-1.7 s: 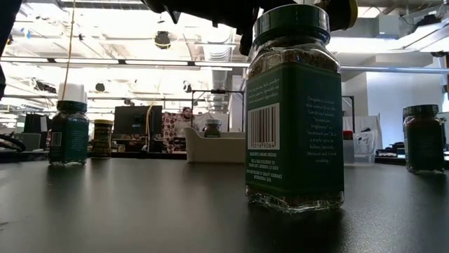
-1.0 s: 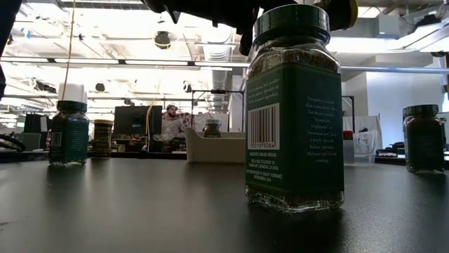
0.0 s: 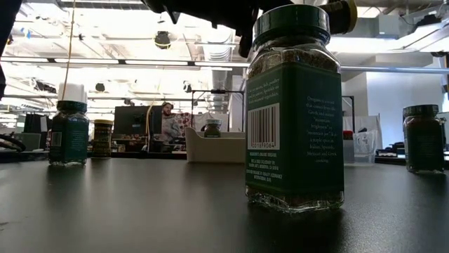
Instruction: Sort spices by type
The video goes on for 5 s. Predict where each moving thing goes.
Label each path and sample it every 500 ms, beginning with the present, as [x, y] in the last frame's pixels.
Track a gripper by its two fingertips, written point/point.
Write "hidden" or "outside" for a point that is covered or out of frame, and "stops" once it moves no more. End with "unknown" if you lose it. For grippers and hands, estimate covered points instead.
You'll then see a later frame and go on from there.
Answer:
spice jar with yellow lid: [324, 18] [325, 15] [327, 12] [328, 6] [328, 3] [328, 0] [328, 0] [328, 0] [330, 1] [347, 7] [394, 27]
robot's left gripper: [296, 42]/[305, 26] [296, 43]/[305, 25] [301, 33]/[310, 10] [300, 30]/[311, 8] [301, 27]/[311, 6] [302, 23]/[312, 1] [302, 23]/[312, 1] [302, 24]/[312, 1] [300, 29]/[313, 2] [298, 24]/outside [272, 11]/outside
robot's right gripper: [344, 12]/[325, 32] [372, 7]/[359, 43] [355, 10]/[344, 50] [344, 4]/[331, 43] [335, 5]/[324, 37] [334, 7]/[325, 33] [333, 2]/[323, 28] [334, 6]/[324, 31] [334, 6]/[324, 31] [349, 16]/[339, 39] [401, 33]/[391, 55]

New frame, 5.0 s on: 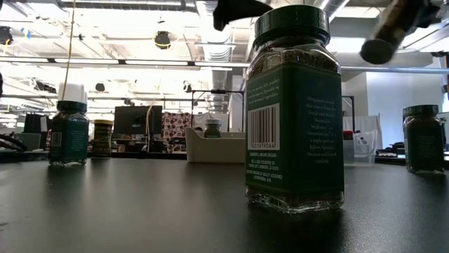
robot's left gripper: [272, 11]/outside outside [207, 1]/outside [197, 1]/outside stops
robot's right gripper: [401, 33]/[391, 55] outside/[438, 51] outside outside outside outside outside outside outside outside outside

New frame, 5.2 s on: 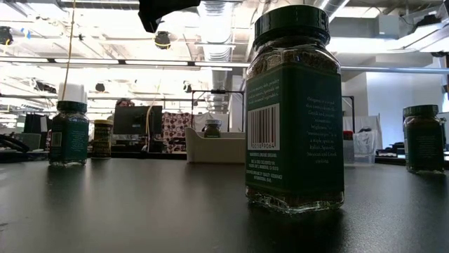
robot's left gripper: outside outside outside [198, 0]/outside [197, 1]/outside [197, 1]/outside [198, 1]/outside [197, 1]/outside [196, 3]/outside [194, 6]/outside [190, 16]/outside
robot's right gripper: outside outside outside outside outside outside outside outside [436, 48]/outside [445, 54]/[448, 75] [413, 57]/[397, 65]

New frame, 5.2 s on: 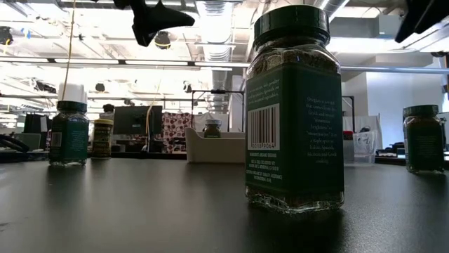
robot's left gripper: [192, 19]/outside [193, 22]/outside [193, 22]/outside [193, 23]/outside [193, 24]/outside [193, 24]/outside [191, 29]/outside stops
robot's right gripper: [407, 58]/[390, 63] [418, 72]/[398, 76] [418, 83]/[392, 82] [427, 94]/[389, 87] [425, 113]/[379, 106] [426, 123]/[376, 118] [428, 145]/[376, 138] [430, 153]/[380, 147] [427, 158]/[389, 153] [404, 141]/[372, 136] [307, 63]/[300, 63]

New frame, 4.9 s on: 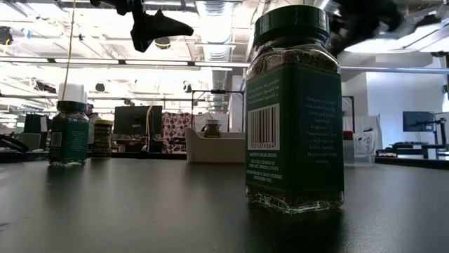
green-lidded jar of reddish-brown spice: hidden hidden [245, 112] [243, 122] [240, 133] [239, 136] stops
robot's left gripper: [191, 29]/outside [196, 35]/[197, 8] [185, 24]/[182, 3] [177, 30]/[172, 9] [173, 33]/[167, 12] stops
robot's right gripper: [318, 72]/[307, 70] [272, 84]/[270, 84] [246, 105]/[246, 105] [237, 128]/[237, 127] [233, 139]/[234, 139] [231, 142]/[232, 141] stops

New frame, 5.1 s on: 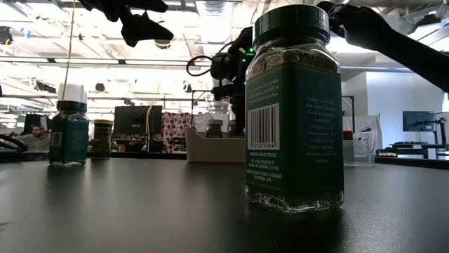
robot's left gripper: [172, 34]/[166, 12] [171, 35]/[167, 11] [170, 38]/[168, 14] [172, 40]/[172, 19] [171, 43]/[173, 20] [172, 27]/outside [162, 17]/outside [106, 20]/outside outside outside outside
robot's right gripper: [231, 141]/[232, 140] [244, 121]/[247, 122] [254, 78]/[261, 87] [298, 81]/[308, 90] [302, 86]/[313, 97] [314, 77]/[315, 87] [343, 62]/[335, 72] [350, 58]/[339, 68] stops

